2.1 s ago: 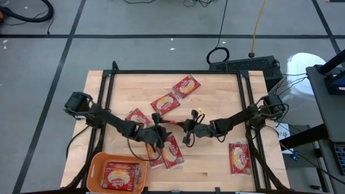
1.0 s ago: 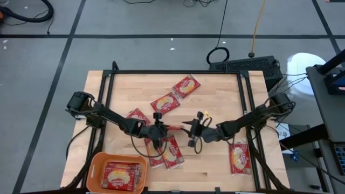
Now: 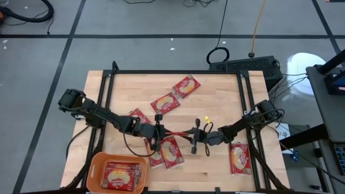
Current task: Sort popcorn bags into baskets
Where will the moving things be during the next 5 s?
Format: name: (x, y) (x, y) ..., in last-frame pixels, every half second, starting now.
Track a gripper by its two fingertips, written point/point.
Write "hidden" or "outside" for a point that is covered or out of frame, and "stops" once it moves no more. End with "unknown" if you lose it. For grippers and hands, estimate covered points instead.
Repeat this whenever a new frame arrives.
red popcorn bag: (172, 134) (170, 131) (170, 131) (167, 132) (165, 132) (159, 134) (139, 140) (122, 151) (117, 165) (121, 167) (122, 168)
robot's left gripper: (172, 133)/(172, 134) (169, 123)/(168, 132) (174, 124)/(172, 131) (173, 126)/(173, 129) (172, 127)/(172, 128) (161, 129)/(160, 131) (137, 133)/(136, 134) (122, 148)/(121, 150) (121, 165)/(121, 167) (121, 169)/(121, 171) (121, 169)/(121, 171)
robot's right gripper: (180, 135)/(180, 133) (180, 132)/(180, 132) (179, 133)/(179, 132) (180, 132)/(180, 131) (179, 131)/(180, 128) (179, 132)/(182, 123) (180, 137)/(182, 128) stops

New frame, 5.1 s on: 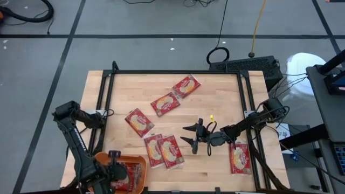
robot's left gripper: (122, 171)/(121, 173) (122, 169)/(121, 174) (118, 164)/(117, 166) (119, 166)/(118, 168) (120, 174)/(119, 177) (126, 169)/(126, 173) (126, 171)/(125, 174) (120, 177)/(119, 180) (122, 172)/(122, 173) (136, 154)/(136, 155) (132, 161)/(132, 162)
robot's right gripper: (180, 137)/(182, 128) (180, 137)/(183, 129) (181, 137)/(183, 129) (181, 136)/(183, 128) (180, 136)/(183, 128) (180, 136)/(183, 128) (180, 136)/(183, 128) (181, 136)/(183, 128) (181, 136)/(183, 129) (176, 143)/(178, 134) (169, 141)/(171, 135)

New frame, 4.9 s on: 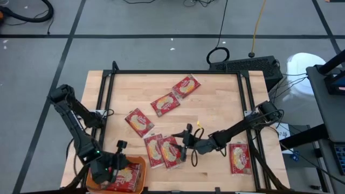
robot's left gripper: (131, 164)/(131, 164) (131, 161)/(131, 161) (131, 155)/(131, 156) (133, 153)/(133, 153) (143, 141)/(143, 142) (146, 148)/(146, 148) (148, 144)/(148, 144) (149, 139)/(149, 139) (150, 139)/(150, 140) (153, 136)/(153, 137) (154, 135)/(154, 136)
robot's right gripper: (169, 143)/(171, 136) (169, 141)/(171, 134) (169, 140)/(171, 133) (169, 138)/(171, 132) (168, 139)/(170, 132) (168, 139)/(170, 132) (172, 140)/(175, 133) (182, 151)/(184, 144) (179, 166)/(179, 158) (183, 164)/(184, 155) (181, 161)/(182, 155)

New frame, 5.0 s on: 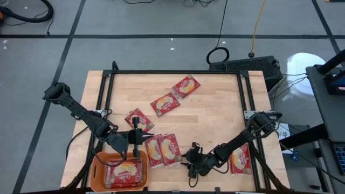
red popcorn bag: (170, 150) (165, 142) (158, 135) (154, 129) (153, 128) (153, 129) (155, 130) (157, 131) (158, 133) (157, 133) (157, 136)
robot's left gripper: (154, 135)/(154, 136) (154, 134)/(154, 135) (157, 135)/(158, 140) (158, 129)/(158, 139) (156, 123)/(156, 128) (156, 127)/(156, 129) (151, 121)/(151, 123) (150, 125)/(150, 126) (154, 132)/(154, 134) (153, 134)/(153, 138) (142, 124)/(141, 135)
robot's right gripper: (181, 161)/(182, 155) (177, 150)/(177, 150) (168, 140)/(168, 140) (163, 130)/(163, 130) (161, 129)/(161, 129) (162, 127)/(162, 125) (171, 135)/(173, 127) (165, 131)/(168, 123) (165, 137)/(165, 128) (164, 133)/(164, 133) (165, 139)/(165, 139)

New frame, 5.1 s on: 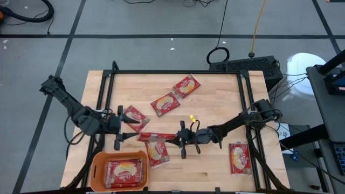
red popcorn bag: (157, 137) (161, 135) (164, 132) (167, 130) (167, 130) (167, 130) (167, 130) (167, 128) (167, 129) (165, 130) (154, 135)
robot's left gripper: (141, 123)/(140, 133) (145, 119)/(145, 129) (160, 123)/(159, 134) (167, 124)/(166, 133) (167, 124)/(166, 131) (169, 127)/(168, 131) (169, 127)/(169, 131) (168, 124)/(167, 128) (167, 127)/(167, 128) (166, 130)/(166, 131) (155, 133)/(155, 134)
robot's right gripper: (166, 140)/(166, 139) (174, 133)/(174, 132) (175, 133)/(175, 132) (176, 133)/(176, 132) (177, 133)/(177, 132) (177, 133)/(177, 132) (177, 132)/(177, 132) (178, 131)/(178, 131) (178, 131)/(178, 131) (176, 133)/(178, 127) (176, 136)/(178, 127)

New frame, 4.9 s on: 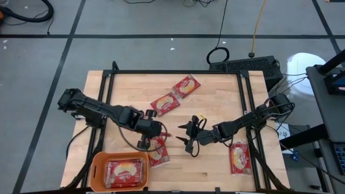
red popcorn bag: (156, 134) (141, 145) (126, 159) (119, 166) (120, 172) (122, 176) (124, 177) stops
robot's left gripper: (157, 132)/(156, 133) (143, 141)/(142, 142) (124, 162)/(123, 163) (121, 165)/(121, 166) (122, 164)/(122, 166) (122, 171)/(122, 173) (122, 171)/(121, 179) (122, 168)/(122, 173) (122, 175)/(122, 179) (125, 174)/(124, 178) (125, 171)/(124, 175)
robot's right gripper: (176, 136)/(178, 127) (177, 140)/(179, 130) (176, 142)/(178, 132) stops

